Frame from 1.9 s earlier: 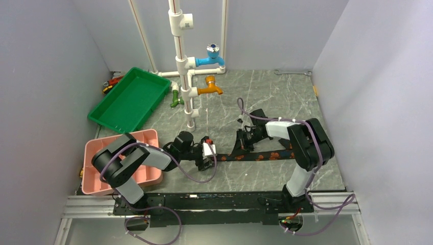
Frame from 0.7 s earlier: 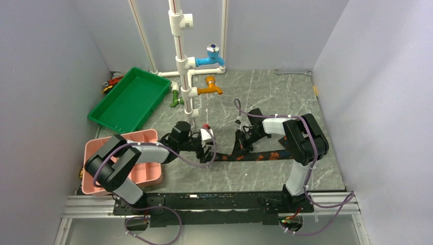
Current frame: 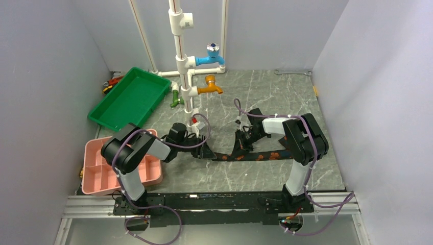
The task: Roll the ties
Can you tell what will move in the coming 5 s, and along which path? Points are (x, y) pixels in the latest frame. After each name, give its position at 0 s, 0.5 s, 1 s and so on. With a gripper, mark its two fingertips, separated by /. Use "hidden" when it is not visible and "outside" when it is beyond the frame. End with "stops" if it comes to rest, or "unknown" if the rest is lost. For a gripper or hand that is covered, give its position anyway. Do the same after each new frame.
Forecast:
robot's left gripper: (213, 155)/(216, 157) (222, 152)/(223, 153) (233, 150)/(233, 150) (231, 150)/(231, 150) (235, 151)/(235, 151) (238, 154)/(240, 155) (237, 154)/(238, 154) (237, 154)/(238, 155) (236, 154)/(239, 156) (229, 147)/(233, 161) (235, 148)/(235, 165)
robot's right gripper: (232, 157)/(232, 157) (232, 157)/(232, 157) (231, 157)/(232, 157) (234, 152)/(235, 152) (247, 145)/(250, 147) (245, 148)/(251, 152) (244, 153)/(248, 155) (242, 154)/(245, 155) stops

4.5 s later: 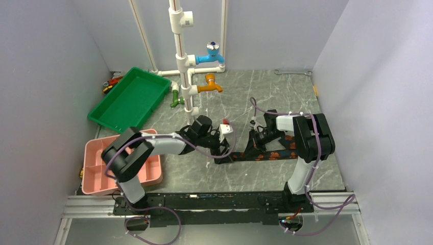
robot's left gripper: (229, 147)/(233, 161) (235, 148)/(235, 165) (236, 154)/(236, 161) (236, 155)/(236, 161) (230, 152)/(231, 165) (227, 152)/(229, 165) (223, 154)/(224, 160) (220, 155)/(221, 160) (219, 153)/(221, 163) (219, 155)/(220, 164) (231, 153)/(232, 160)
robot's right gripper: (243, 156)/(243, 156) (243, 156)/(243, 156) (242, 154)/(245, 155) (243, 153)/(243, 153) (241, 156)/(242, 156) (240, 156)/(240, 156) (233, 154)/(233, 154) (230, 153)/(232, 154) (233, 156)/(233, 156) stops

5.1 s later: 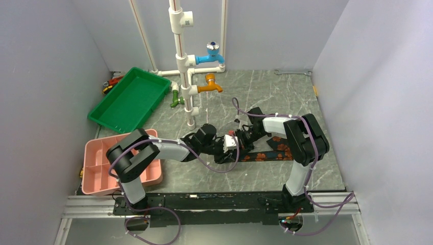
dark tie with orange flowers: (274, 155) (274, 155) (274, 155) (274, 155) (274, 155) (274, 155) (274, 155) (275, 155) (276, 155) (282, 155) (288, 154)
robot's left gripper: (234, 154)/(234, 160) (233, 154)/(234, 159) (231, 155)/(231, 160) (231, 155)/(231, 160) (231, 155)/(232, 160) (226, 153)/(228, 168) (233, 152)/(235, 162) (229, 157)/(230, 158) stops
robot's right gripper: (233, 157)/(233, 157) (233, 157)/(233, 157) (235, 155)/(237, 155) (233, 151)/(237, 152) (234, 156)/(234, 156) (237, 157)/(237, 157) (237, 157)/(238, 157) (235, 154)/(236, 154) (259, 144)/(262, 143) (295, 149)/(299, 148) (303, 136)/(314, 133)

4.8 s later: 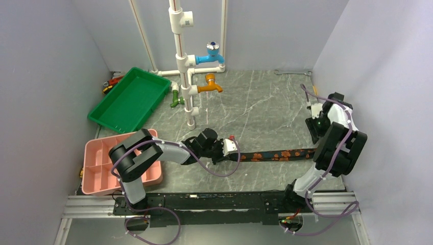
robot's left gripper: (229, 157)/(229, 158) (229, 157)/(229, 158) (229, 157)/(229, 158) (229, 157)/(229, 158) (227, 154)/(229, 161) (222, 154)/(224, 165) (227, 157)/(228, 159) (221, 155)/(223, 166) (227, 154)/(229, 162) (228, 155)/(229, 158) (229, 156)/(229, 159)
robot's right gripper: (313, 143)/(323, 141) (279, 134)/(288, 132) (239, 149)/(244, 151) (233, 154)/(237, 155) (234, 157)/(235, 157) (234, 157)/(234, 157) (233, 157)/(234, 157) (231, 156)/(232, 156) (231, 157)/(232, 157) (232, 155)/(235, 155) (232, 150)/(237, 151)

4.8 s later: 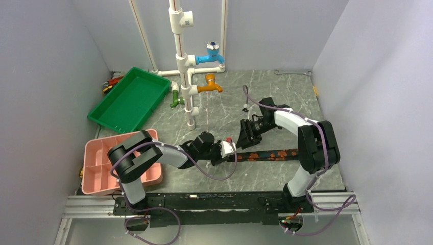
dark tie with orange flowers: (285, 154) (285, 154) (285, 154) (285, 154) (285, 153) (285, 153) (284, 153) (283, 154) (283, 149) (282, 145) (281, 141)
robot's left gripper: (228, 156)/(229, 159) (229, 156)/(230, 159) (227, 153)/(229, 164) (232, 153)/(234, 163) (230, 154)/(230, 157) (228, 152)/(228, 155) (228, 151)/(229, 154) (228, 151)/(228, 154) (225, 149)/(226, 151) stops
robot's right gripper: (236, 147)/(241, 148) (230, 153)/(234, 154) (234, 157)/(234, 157) (235, 157)/(235, 157) (234, 149)/(239, 149) (290, 139)/(298, 137) (325, 149)/(334, 147) (315, 163)/(322, 161) (311, 146)/(317, 144) (300, 134)/(310, 131) (244, 141)/(248, 143)

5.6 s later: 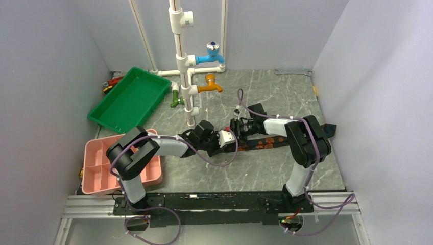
robot's left gripper: (223, 148)/(223, 151) (222, 148)/(222, 151) (219, 147)/(221, 153) (214, 147)/(217, 157) (222, 144)/(224, 151) (218, 146)/(220, 158) (221, 143)/(224, 155) (218, 140)/(221, 157) (225, 145)/(226, 151) stops

